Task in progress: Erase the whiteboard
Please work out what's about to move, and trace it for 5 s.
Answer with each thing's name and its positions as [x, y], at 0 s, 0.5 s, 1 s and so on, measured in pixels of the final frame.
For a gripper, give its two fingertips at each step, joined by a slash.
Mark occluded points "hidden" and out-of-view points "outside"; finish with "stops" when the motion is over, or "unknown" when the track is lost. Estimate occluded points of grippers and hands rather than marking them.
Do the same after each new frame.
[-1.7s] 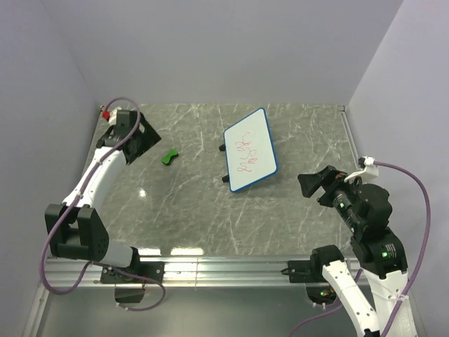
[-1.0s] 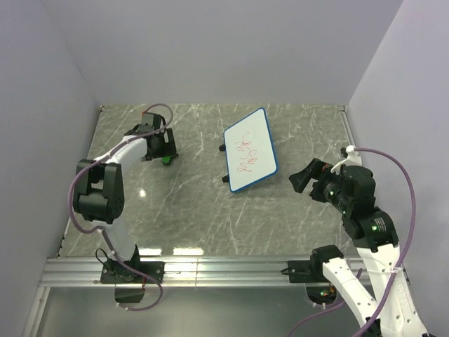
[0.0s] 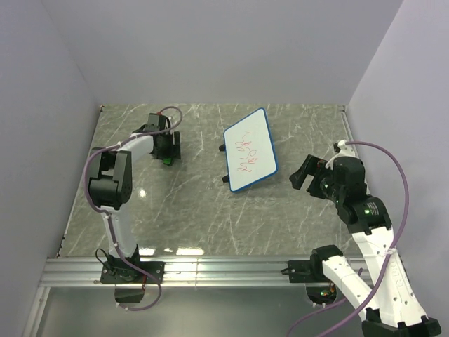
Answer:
green eraser: [168, 157] [179, 155] [204, 149] [242, 146] [258, 155] [258, 152] [256, 151] [252, 150] [240, 145] [241, 140] [243, 133]
robot's left gripper: [165, 158]/[180, 157] [174, 154]/[174, 154] [209, 140]/[209, 140] [246, 140]/[246, 139] [259, 151]/[259, 151] [260, 148]/[260, 148] [258, 147]/[258, 147] [257, 147]/[257, 147] [240, 144]/[240, 143] [239, 140]/[240, 139] [249, 131]/[250, 130]
robot's right gripper: [292, 176]/[314, 184] [285, 162]/[307, 168] [264, 140]/[282, 147] [267, 141]/[271, 143] [267, 144]/[269, 145] [270, 126]/[280, 130] [273, 132]/[282, 136] [267, 141]/[270, 143] [266, 141]/[268, 141] stops

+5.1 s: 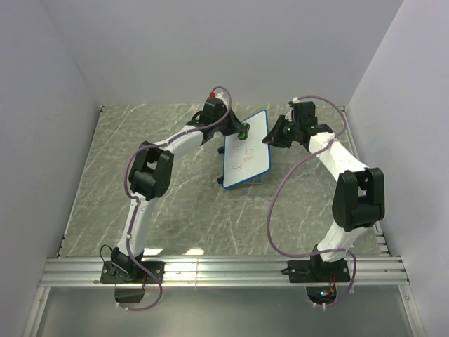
green eraser: [243, 131] [234, 144] [244, 149] [253, 152] [244, 159] [231, 164] [237, 171] [243, 177] [228, 183] [226, 167] [196, 165]
blue-framed whiteboard: [247, 150] [246, 151] [246, 151] [246, 153] [247, 154] [247, 155] [247, 158] stops
robot's left gripper: [245, 130]/[245, 130] [230, 143]/[230, 143] [245, 147]/[246, 147] [259, 149]/[259, 149] [245, 161]/[245, 161] [230, 162]/[231, 162] [235, 168]/[235, 167] [245, 175]/[245, 175] [226, 181]/[227, 181] [226, 173]/[227, 173] [192, 147]/[193, 147]
robot's right gripper: [263, 142]/[264, 142] [262, 144]/[263, 145] [263, 146]/[264, 146] [264, 148]/[265, 148] [265, 149]/[265, 150] [264, 151]/[265, 151] [264, 153]/[265, 154] [263, 153]/[264, 154] [263, 153]/[263, 153] [261, 152]/[261, 153] [252, 152]/[266, 159]

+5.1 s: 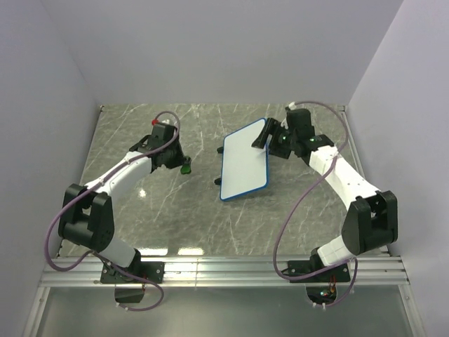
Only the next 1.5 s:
green eraser: [186, 165] [179, 177] [175, 182] [173, 185]
robot's left gripper: [186, 161]/[186, 161] [168, 181]/[186, 177] [163, 167]/[185, 161] [144, 118]/[169, 107]
robot's right gripper: [254, 144]/[270, 151] [275, 150]/[293, 156] [283, 168]/[303, 174] [291, 162]/[311, 168]

